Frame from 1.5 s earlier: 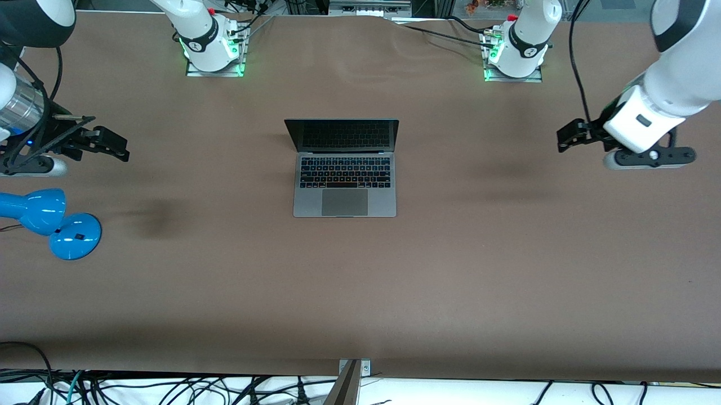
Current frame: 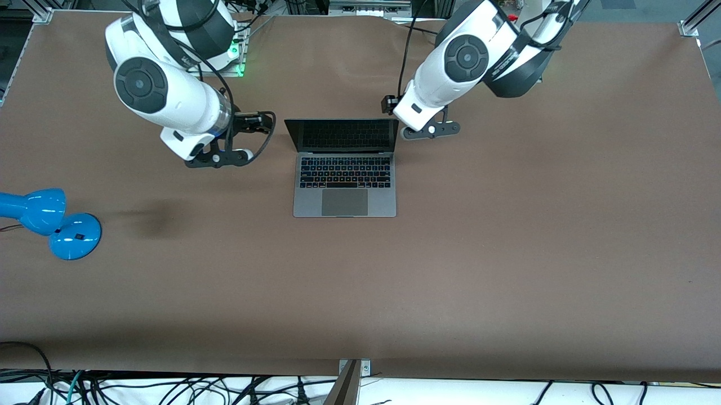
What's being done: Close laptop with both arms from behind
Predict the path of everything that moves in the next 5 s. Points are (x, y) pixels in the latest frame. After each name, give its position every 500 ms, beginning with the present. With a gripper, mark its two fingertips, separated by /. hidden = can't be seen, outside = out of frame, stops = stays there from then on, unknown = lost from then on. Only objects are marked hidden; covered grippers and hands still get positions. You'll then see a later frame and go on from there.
grey laptop: (344, 168) (344, 168) (344, 168) (344, 168) (344, 171) (344, 175) (344, 180) stops
robot's left gripper: (389, 112)/(419, 109) (388, 105)/(397, 104) (390, 105)/(390, 105) (386, 111)/(386, 111) (388, 125)/(388, 125) (388, 133)/(388, 133) (385, 139)/(386, 139) (386, 149)/(386, 149) (386, 157)/(387, 157) (390, 168)/(390, 168) (390, 174)/(390, 174)
robot's right gripper: (233, 133)/(266, 130) (271, 114)/(278, 114) (292, 106)/(294, 106) (294, 103)/(296, 103) (299, 97)/(300, 97) (302, 114)/(303, 114) (300, 132)/(301, 132) (297, 145)/(298, 145) (294, 160)/(295, 160) (295, 172)/(295, 172) (291, 186)/(292, 186)

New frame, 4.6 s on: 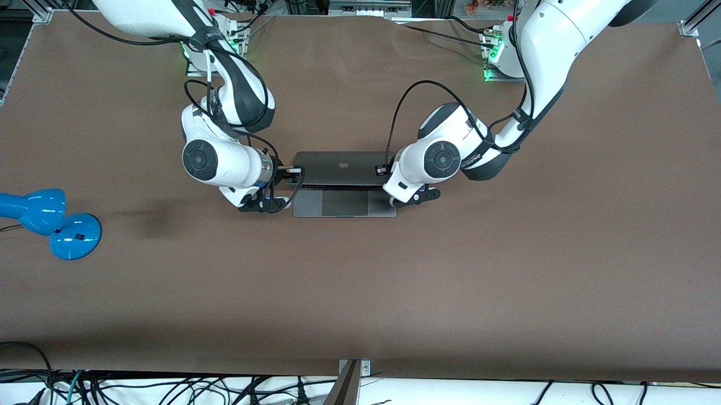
robot's left gripper: (390, 169)/(390, 169) (390, 175)/(390, 175) (390, 180)/(390, 180) (388, 184)/(388, 184) (386, 187)/(386, 187) (387, 187)/(387, 187) (386, 190)/(390, 189) (383, 200)/(407, 193) (422, 198)/(454, 191) (492, 192)/(530, 189) (555, 167)/(600, 166)
robot's right gripper: (295, 176)/(295, 176) (292, 189)/(293, 189) (297, 202)/(297, 202) (300, 209)/(300, 209) (298, 215)/(299, 215) (299, 217)/(300, 217) (299, 217)/(300, 217) (298, 219)/(307, 218) (258, 218)/(288, 210) (195, 203)/(232, 197) (145, 170)/(186, 167)

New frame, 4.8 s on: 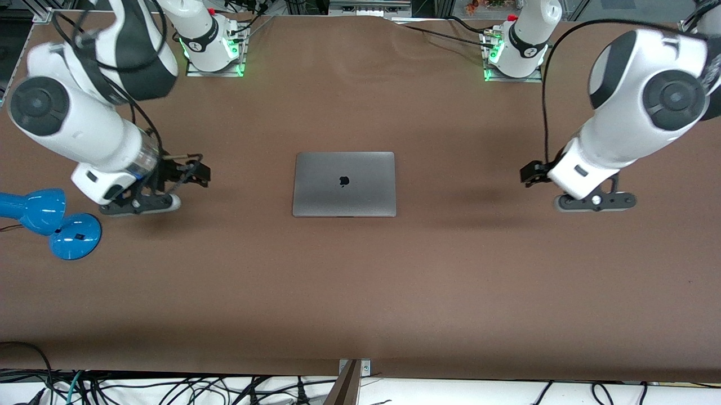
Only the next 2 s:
robot's left gripper: (528, 183)/(569, 182) (575, 151)/(621, 152) (593, 130)/(639, 134) (583, 127)/(629, 133) (586, 126)/(632, 131)
robot's right gripper: (165, 188)/(205, 184) (125, 157)/(168, 156) (99, 142)/(143, 144) (90, 131)/(135, 134) (85, 130)/(129, 134)

